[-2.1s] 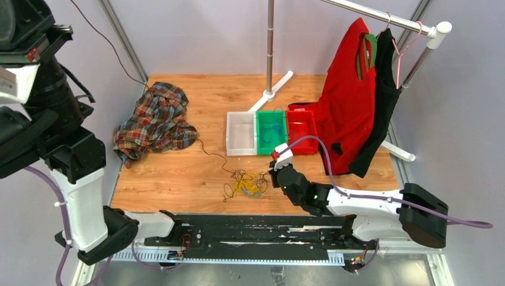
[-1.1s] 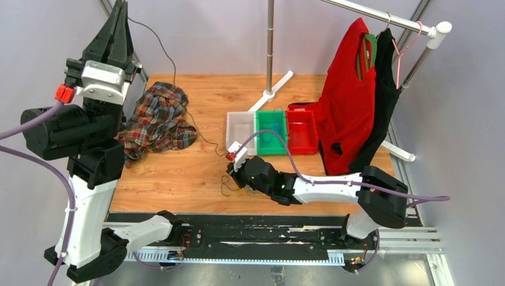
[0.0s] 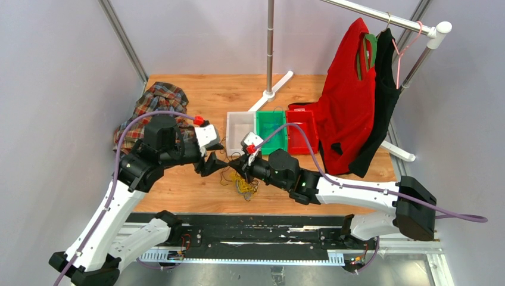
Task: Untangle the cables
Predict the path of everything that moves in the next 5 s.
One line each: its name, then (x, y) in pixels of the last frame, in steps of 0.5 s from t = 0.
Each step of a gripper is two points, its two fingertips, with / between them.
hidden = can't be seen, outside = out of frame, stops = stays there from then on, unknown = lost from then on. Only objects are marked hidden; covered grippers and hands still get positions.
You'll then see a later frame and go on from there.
long dark cable: (233, 167) (232, 170) (230, 169) (227, 167) (224, 165) (213, 140) (205, 108) (240, 93) (254, 93) (248, 112) (243, 128)
thin dark cable: (239, 179) (234, 180) (232, 181) (231, 182) (229, 183) (232, 180) (235, 177) (237, 174) stops
coiled dark cable: (248, 188) (246, 189) (243, 189) (238, 188) (233, 188) (233, 189) (236, 191) stops
yellow cable: (243, 184) (241, 184) (238, 184) (235, 185) (231, 186) (233, 187) (236, 189) stops
yellow cable: (245, 186) (243, 186) (239, 186) (236, 187) (232, 187) (233, 189) (236, 190) stops
blue cable: (247, 193) (246, 193) (242, 192) (236, 191) (231, 189) (231, 191) (235, 193) stops
robot's left gripper: (223, 148)/(228, 164) (230, 147)/(234, 150) (233, 151)/(236, 153) (234, 152)/(234, 152) (231, 146)/(231, 146) (218, 111)/(218, 111) (211, 53)/(211, 53) (239, 53)/(239, 53) (259, 62)/(259, 62) (252, 72)/(252, 72) (249, 108)/(249, 108)
robot's right gripper: (228, 163)/(229, 162) (229, 160)/(229, 160) (228, 160)/(228, 160) (227, 160)/(227, 159) (224, 164)/(226, 162) (231, 171)/(233, 170) (240, 183)/(246, 178) (246, 162)/(261, 154) (268, 145)/(284, 141) (274, 148)/(289, 146) (275, 150)/(290, 148)

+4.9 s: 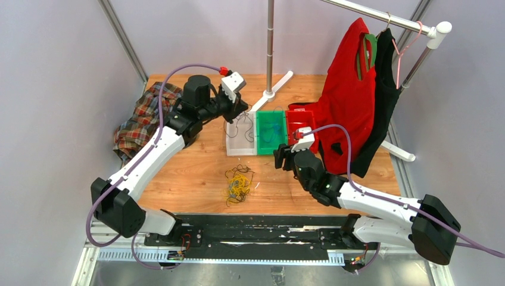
thin dark cable: (239, 173) (239, 173) (239, 173) (239, 173) (239, 173) (239, 173) (239, 173) (239, 173) (239, 168) (248, 156) (244, 139)
robot's left gripper: (248, 107)/(248, 107) (252, 120)/(252, 120) (246, 120)/(246, 120) (237, 113)/(249, 128) (234, 136)/(242, 155) (242, 169)/(242, 181) (249, 155)/(244, 168) (246, 167)/(243, 173) (245, 156)/(245, 156) (240, 140)/(240, 140) (238, 131)/(238, 131)
robot's right gripper: (275, 150)/(290, 147) (277, 148)/(292, 147) (279, 148)/(293, 146) (278, 146)/(291, 144) (277, 147)/(291, 145) (278, 149)/(288, 147) (279, 152)/(288, 150) (280, 152)/(288, 150) (279, 151)/(289, 149) (251, 156)/(266, 147) (245, 148)/(259, 141)

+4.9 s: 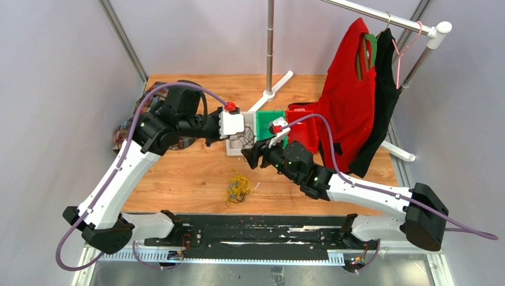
coiled dark cable: (238, 190) (238, 190) (238, 190) (238, 190) (238, 190) (238, 192) (240, 192) (246, 183) (246, 184) (245, 188) (260, 188)
yellow cable: (238, 187) (238, 187) (238, 187) (238, 187) (238, 187) (238, 190) (240, 185) (245, 174) (243, 176) (241, 176) (243, 171)
yellow cable: (238, 189) (238, 189) (238, 189) (238, 189) (238, 189) (238, 191) (240, 188) (246, 178) (245, 180) (243, 183) (254, 189)
blue cable: (236, 193) (236, 193) (236, 193) (236, 193) (236, 193) (236, 193) (238, 191) (243, 182) (242, 184) (241, 185) (239, 175)
robot's left gripper: (238, 133)/(238, 133) (234, 113)/(234, 113) (239, 116)/(239, 116) (235, 113)/(244, 127) (236, 155)/(237, 173) (246, 172)/(244, 185) (247, 176)/(247, 176) (244, 159)/(244, 159) (243, 161)/(243, 161) (243, 159)/(243, 159) (238, 145)/(238, 145)
robot's right gripper: (242, 150)/(256, 142) (263, 147)/(280, 142) (277, 148)/(295, 144) (279, 149)/(297, 146) (277, 152)/(295, 147) (282, 157)/(296, 153) (283, 160)/(294, 157) (263, 166)/(278, 158) (246, 163)/(260, 152) (246, 159)/(254, 154) (259, 175)/(265, 172)

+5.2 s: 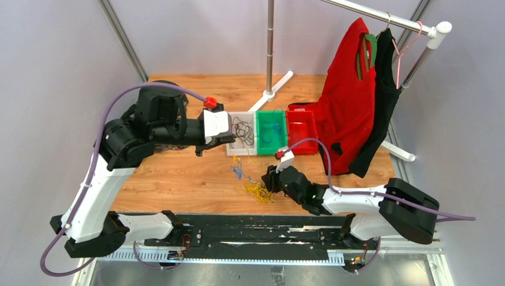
coiled dark cable: (264, 188) (278, 190) (279, 190) (275, 187) stops
yellow cable: (243, 169) (241, 135) (212, 80) (207, 86) (226, 127) (229, 150) (231, 150) (229, 147) (220, 139) stops
yellow cable: (258, 191) (268, 187) (271, 186) (260, 188) stops
blue cable: (238, 171) (226, 140) (209, 100) (207, 101) (222, 130) (219, 152) (222, 154) (226, 154) (248, 148) (275, 136) (273, 132)
robot's left gripper: (236, 140)/(236, 140) (224, 104)/(224, 104) (197, 53)/(197, 53) (198, 61)/(198, 61) (215, 98)/(215, 98) (219, 112)/(219, 112) (221, 114)/(221, 114) (219, 113)/(219, 113) (195, 98)/(195, 98) (194, 101)/(194, 101) (198, 103)/(198, 103)
robot's right gripper: (262, 176)/(268, 174) (273, 171)/(275, 170) (274, 175)/(281, 172) (269, 159)/(281, 154) (251, 134)/(264, 124) (232, 145)/(241, 127) (226, 146)/(232, 131) (229, 139)/(230, 138) (257, 137)/(257, 136) (274, 132)/(275, 132) (274, 121)/(276, 121)

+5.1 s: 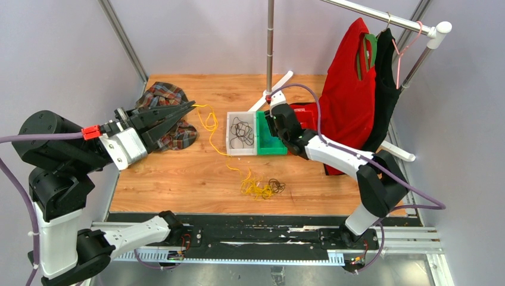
yellow cable: (217, 139) (223, 120) (230, 117) (237, 127) (244, 136) (246, 139) (248, 141) (238, 154) (221, 153) (216, 149) (195, 121)
yellow cable: (256, 188) (257, 188) (258, 188) (260, 188) (262, 187) (262, 187) (262, 187) (251, 186) (222, 188) (235, 196) (237, 187)
robot's left gripper: (198, 102)/(198, 102) (207, 84)/(207, 84) (210, 74)/(210, 74) (210, 99)/(210, 99) (229, 134)/(237, 156) (240, 135)/(251, 158) (256, 150)/(256, 150) (240, 136)/(240, 136) (235, 130)/(235, 130) (231, 124)/(231, 124) (209, 91)/(209, 91)
robot's right gripper: (272, 123)/(279, 120) (264, 117)/(281, 109) (241, 158)/(250, 140) (245, 146)/(245, 145) (245, 126)/(245, 125) (233, 126)/(233, 126) (232, 126)/(234, 122) (255, 161)/(265, 143) (228, 171)/(237, 155) (222, 163)/(231, 151) (232, 178)/(238, 172)

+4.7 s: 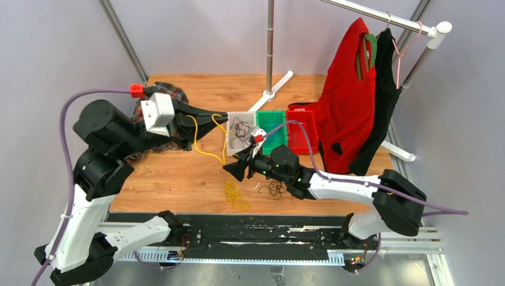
yellow cable: (212, 142) (182, 104) (172, 79) (222, 91) (264, 104) (297, 108) (305, 117) (306, 129) (303, 128) stops
yellow cable: (234, 194) (239, 181) (243, 179) (247, 180) stops
black garment: (378, 107) (378, 107) (378, 107) (378, 107) (378, 107) (378, 107) (378, 107) (378, 107) (378, 107) (377, 99) (376, 95)
robot's left gripper: (228, 116)/(228, 116) (199, 77)/(199, 77) (151, 10)/(151, 10) (235, 68)/(235, 68) (266, 78)/(266, 78) (309, 87)/(309, 87) (317, 101)/(317, 101) (304, 121)/(308, 127) (300, 107)/(304, 113) (244, 116)/(249, 123) (227, 137)/(231, 142)
robot's right gripper: (223, 166)/(232, 156) (237, 179)/(240, 176) (245, 187)/(247, 185) (245, 165)/(259, 154) (285, 152)/(301, 148) (313, 139)/(328, 142) (325, 136)/(339, 140) (327, 136)/(341, 140) (320, 136)/(335, 141) (310, 129)/(324, 130) (318, 133)/(331, 134)

